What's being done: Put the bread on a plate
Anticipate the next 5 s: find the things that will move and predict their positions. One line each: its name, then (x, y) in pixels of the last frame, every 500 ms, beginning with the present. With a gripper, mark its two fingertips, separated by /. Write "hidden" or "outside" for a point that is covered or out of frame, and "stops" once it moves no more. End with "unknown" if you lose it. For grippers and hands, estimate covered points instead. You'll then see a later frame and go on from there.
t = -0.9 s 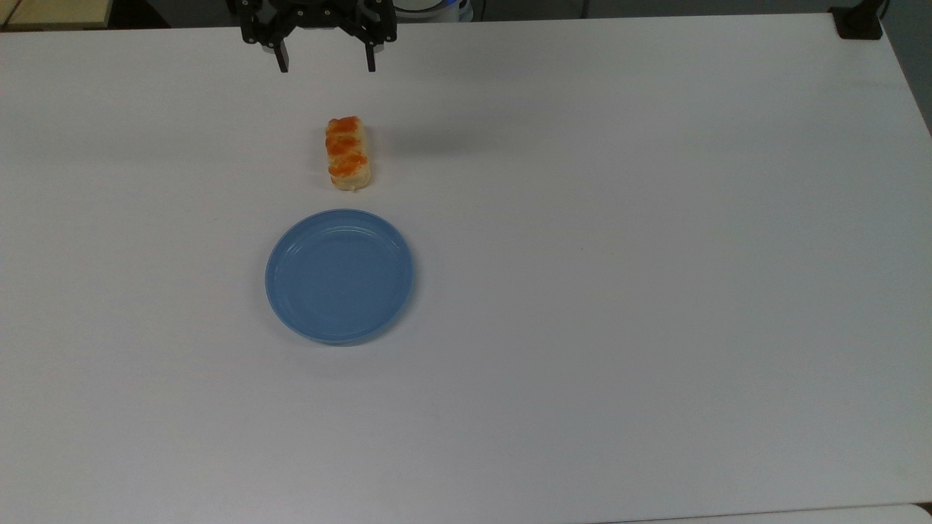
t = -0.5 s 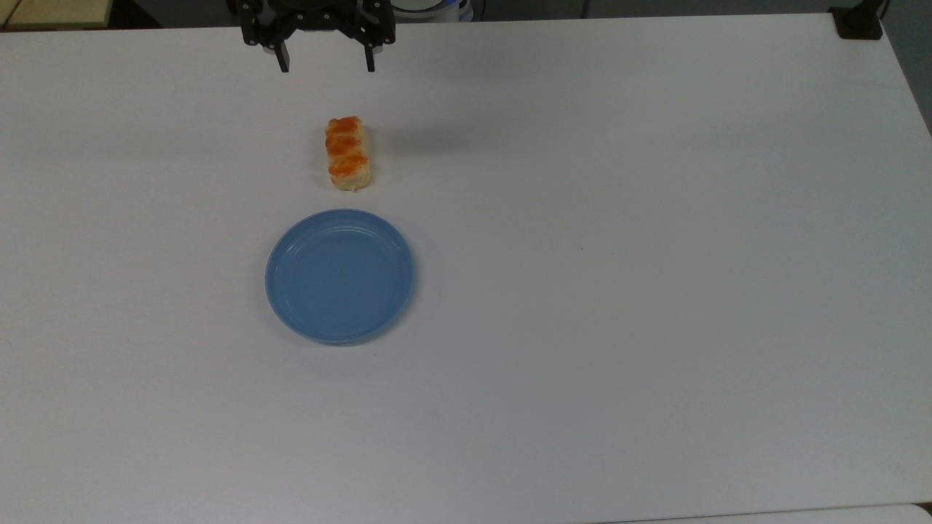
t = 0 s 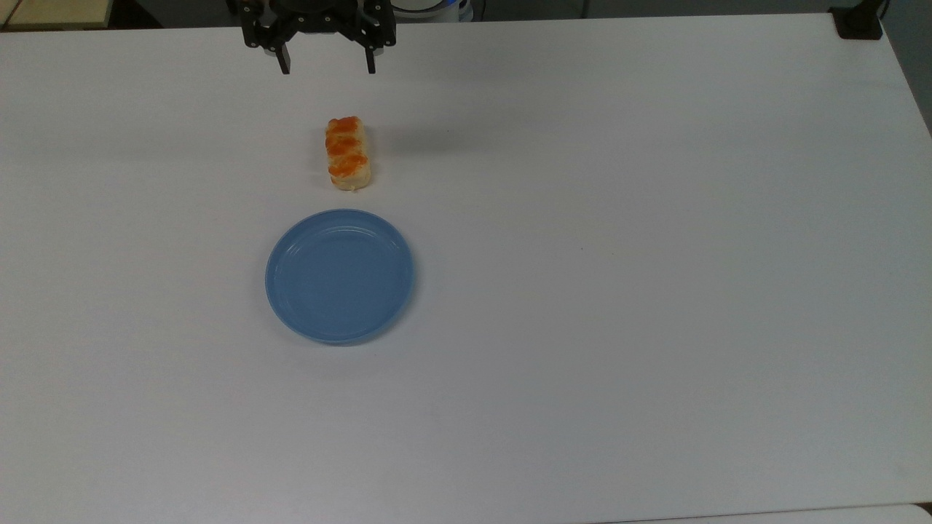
golden bread roll: (348, 153) (348, 153) (348, 153) (348, 153) (348, 153) (348, 155) (338, 166) (330, 213) (341, 266) (347, 282) (347, 282)
gripper: (291, 68)/(368, 67) (295, 69)/(371, 68) (309, 89)/(382, 86) (323, 117)/(387, 111) (324, 148)/(382, 141) (335, 164)/(362, 160) (329, 175)/(350, 173) (319, 213)/(343, 211) (322, 280)/(366, 277) (310, 260)/(378, 260) (278, 94)/(354, 97)

